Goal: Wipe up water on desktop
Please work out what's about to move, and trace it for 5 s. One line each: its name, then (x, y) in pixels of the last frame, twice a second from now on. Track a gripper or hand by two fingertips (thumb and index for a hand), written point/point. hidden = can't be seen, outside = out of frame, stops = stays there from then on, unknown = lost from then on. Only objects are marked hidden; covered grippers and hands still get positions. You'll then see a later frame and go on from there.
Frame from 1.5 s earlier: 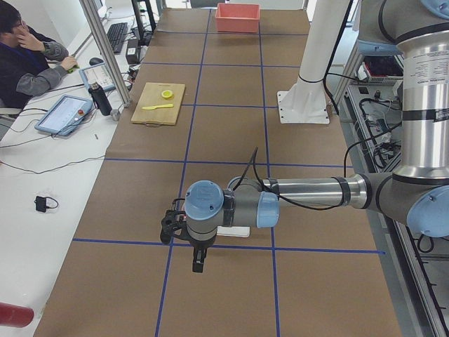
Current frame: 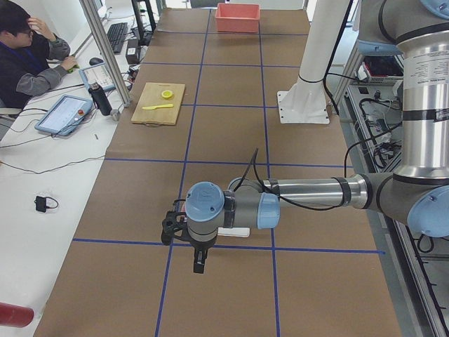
pink cloth: (201, 214) (201, 214) (201, 214) (201, 214) (201, 214) (201, 214) (201, 214) (201, 214) (200, 214) (199, 212) (194, 205)
hand on the left: (32, 27)/(27, 20) (36, 27)/(33, 20) (40, 27)/(39, 19) (42, 29)/(41, 21) (41, 32)/(39, 25) (41, 35)/(36, 30) (41, 36)/(36, 32) (43, 33)/(39, 30) (46, 20)/(42, 23) (45, 18)/(42, 20) (36, 33)/(34, 26)
robot's left gripper: (199, 266)/(204, 238) (190, 254)/(197, 227) (177, 236)/(186, 210) (175, 226)/(185, 202) (182, 226)/(190, 203) (194, 222)/(201, 202) (204, 219)/(208, 207) (206, 216)/(208, 210) (206, 214)/(207, 213) (206, 210)/(206, 209) (201, 202)/(201, 201)

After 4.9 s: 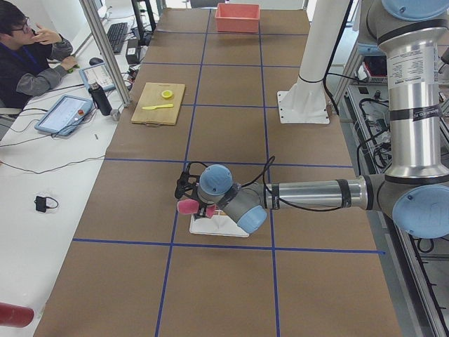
pink cloth: (196, 208) (186, 194) (175, 180) (169, 165) (168, 147) (173, 127) (180, 105) (187, 84) (192, 79) (195, 76) (197, 75)
hand on the left: (37, 32)/(35, 25) (32, 35)/(28, 31) (27, 37)/(22, 37) (25, 38)/(18, 40) (25, 37)/(18, 41) (25, 36)/(19, 40) stops
robot's left gripper: (203, 204)/(203, 203) (196, 196)/(196, 196) (184, 179)/(184, 179) (171, 154)/(172, 154) (172, 136)/(172, 136) (179, 110)/(180, 109) (187, 86)/(187, 85) (192, 72)/(192, 72) (196, 66)/(195, 66) (198, 63)/(198, 63) (202, 63)/(201, 63)
robot's right gripper: (229, 5)/outside (226, 4)/outside (225, 3)/outside (222, 10)/(221, 7) (212, 29)/(214, 26) (208, 44)/(211, 43) (212, 49)/(215, 49) (216, 55)/(219, 56) (220, 60)/(223, 63) (225, 66)/(225, 66) (227, 70)/(223, 64)

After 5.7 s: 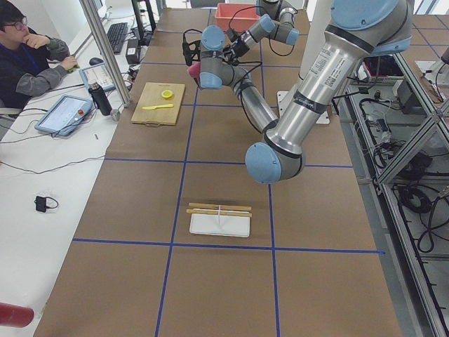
hand on the left: (27, 36)/(22, 40) (27, 36)/(22, 40) (27, 36)/(22, 40) (27, 36)/(22, 40) (27, 36)/(22, 41) (27, 36)/(22, 41) (27, 36)/(22, 41) (27, 36)/(22, 41) (27, 36)/(22, 41) (27, 32)/(22, 30) (27, 31)/(21, 27)
robot's left gripper: (205, 61)/(205, 61) (210, 56)/(210, 56) (211, 55)/(211, 54) (209, 54)/(209, 53) (204, 56)/(204, 55) (206, 52)/(205, 52) (208, 52)/(208, 52) (210, 51)/(210, 51) (210, 53)/(210, 53) (203, 55)/(203, 55) (195, 67)/(193, 58)
robot's right gripper: (222, 74)/(218, 64) (219, 77)/(216, 67) stops

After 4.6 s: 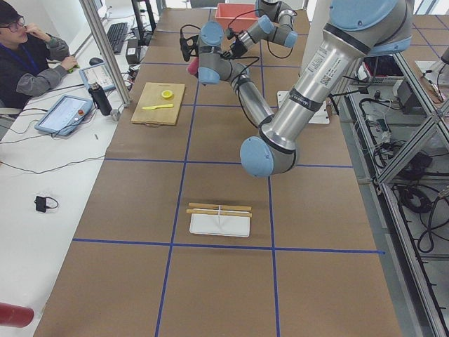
pink cloth: (201, 70) (205, 72) (209, 73) (210, 72) (211, 71) (210, 67) (207, 58) (210, 58) (216, 64) (223, 70) (227, 81)
hand on the left: (27, 31)/(22, 27) (27, 30)/(21, 27) (26, 30)/(20, 25) (26, 29)/(20, 24) (26, 28)/(21, 22) (33, 27)/(29, 20) (46, 26)/(46, 17) (49, 22)/(49, 13) (44, 16)/(43, 8) (38, 10)/(36, 3) (33, 7)/(30, 0)
robot's left gripper: (200, 57)/(200, 56) (194, 70)/(192, 58) (180, 86)/(179, 66) (159, 113)/(167, 97) (145, 149)/(160, 139) (160, 215)/(171, 197) (192, 243)/(195, 218) (198, 246)/(200, 221) stops
robot's right gripper: (215, 71)/(215, 71) (217, 70)/(216, 70) (216, 66)/(216, 66) (213, 64)/(213, 64) (213, 63)/(213, 63) (213, 57)/(213, 57) (211, 47)/(211, 47) (211, 42)/(211, 42) (224, 48)/(224, 47) (230, 55)/(230, 54) (229, 75)/(229, 75)

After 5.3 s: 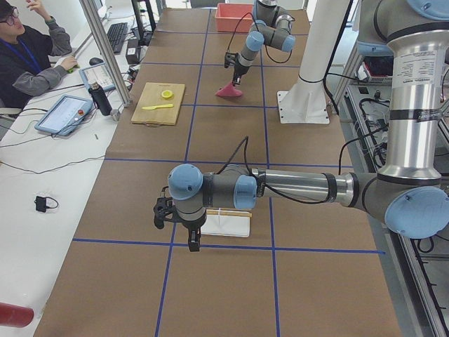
pink cloth: (229, 91) (230, 95) (231, 92) (228, 76) (226, 63) (227, 76) (228, 89) (229, 97) (227, 88) (224, 79) (221, 68)
hand on the left: (30, 8)/(26, 1) (29, 18)/(22, 12) (29, 25)/(20, 19) (30, 25)/(20, 19) (30, 25)/(20, 20) (31, 26)/(22, 21) (31, 27)/(24, 23) stops
robot's right gripper: (233, 87)/(233, 87) (236, 100)/(236, 99) (236, 85)/(236, 84) (230, 66)/(230, 65) (227, 54)/(227, 54) (224, 66)/(224, 65) (225, 89)/(225, 89) (229, 105)/(229, 104) (230, 98)/(230, 98) (229, 77)/(229, 76) (224, 63)/(224, 63)

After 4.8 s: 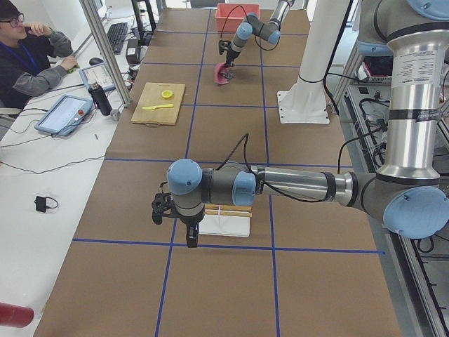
pink cloth: (223, 74) (219, 62) (215, 50) (215, 26) (218, 11) (225, 13) (232, 14) (236, 15) stops
robot's right gripper: (226, 70)/(226, 69) (222, 58)/(222, 58) (218, 41)/(218, 41) (216, 14)/(216, 14) outside outside (241, 0)/outside outside outside (229, 8)/(229, 1) (229, 9)/(230, 2)

